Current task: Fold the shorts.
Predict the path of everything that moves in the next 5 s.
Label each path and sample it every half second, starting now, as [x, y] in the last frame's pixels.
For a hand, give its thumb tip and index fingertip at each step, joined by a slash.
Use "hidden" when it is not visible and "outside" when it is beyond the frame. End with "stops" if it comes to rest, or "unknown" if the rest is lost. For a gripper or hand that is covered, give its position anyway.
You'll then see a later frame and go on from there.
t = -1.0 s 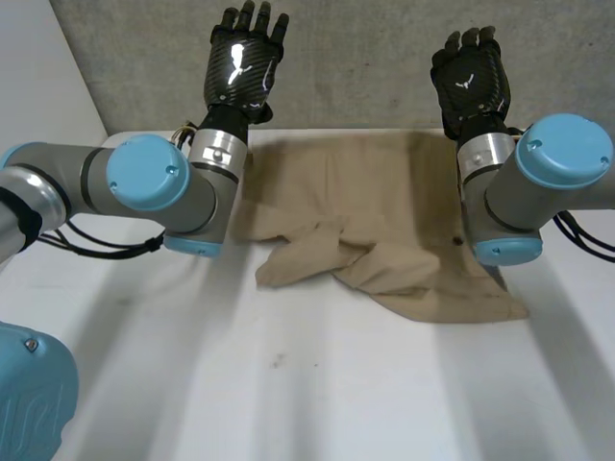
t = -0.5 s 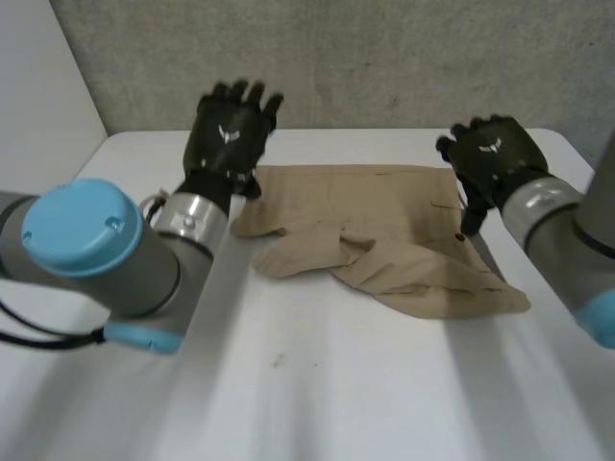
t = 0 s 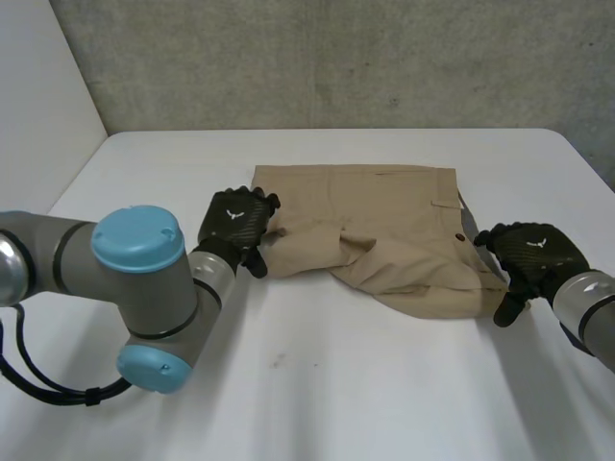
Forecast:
khaki shorts: [376, 231] [365, 242] [336, 269] [340, 270] [340, 270] [334, 270] [327, 270] [301, 283] [333, 275] [342, 270] [339, 268]
left robot hand: [261, 274]/[277, 202] [249, 252]/[258, 219] [212, 206]/[217, 180] [234, 250]/[244, 166] [262, 401]/[279, 310] [231, 345]/[245, 282] [200, 289]/[211, 253] [185, 232]/[198, 202] [240, 210]/[247, 187] [251, 201]/[264, 150] [228, 235]/[243, 156]
right robot hand: [501, 323]/[477, 242] [495, 293]/[486, 267] [502, 273]/[494, 250] [467, 275]/[459, 250] [461, 286]/[451, 257] [473, 285]/[457, 254] [484, 283]/[464, 250] [492, 264]/[469, 232] [449, 251]/[429, 223] [430, 227]/[407, 177] [443, 266]/[419, 196]

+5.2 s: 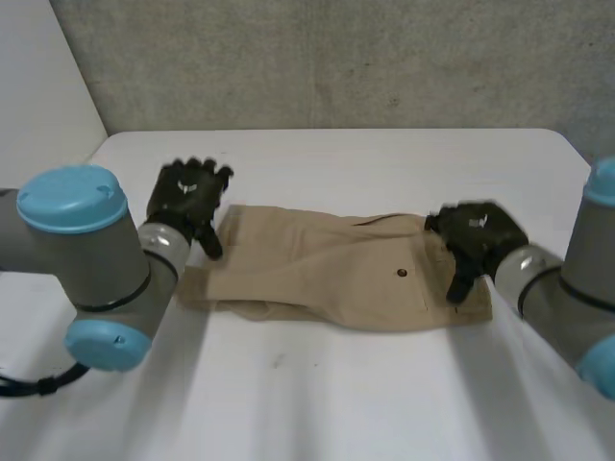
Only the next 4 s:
khaki shorts: [339, 268] [339, 268] [339, 268] [339, 268] [336, 269] [351, 275] [371, 293] [319, 301] [315, 319]
left robot hand: [217, 256]/[230, 173] [189, 282]/[194, 263] [179, 281]/[193, 216] [179, 287]/[184, 269] [167, 303]/[173, 278] [175, 292]/[184, 244] [171, 296]/[184, 242] [198, 296]/[210, 236] [265, 297]/[276, 225]
right robot hand: [454, 301]/[429, 227] [450, 320]/[433, 273] [458, 323]/[443, 278] [456, 330]/[440, 284] [461, 327]/[445, 285] [494, 314]/[482, 282] [467, 228]/[449, 199] [279, 310]/[256, 301] [367, 316]/[330, 230]

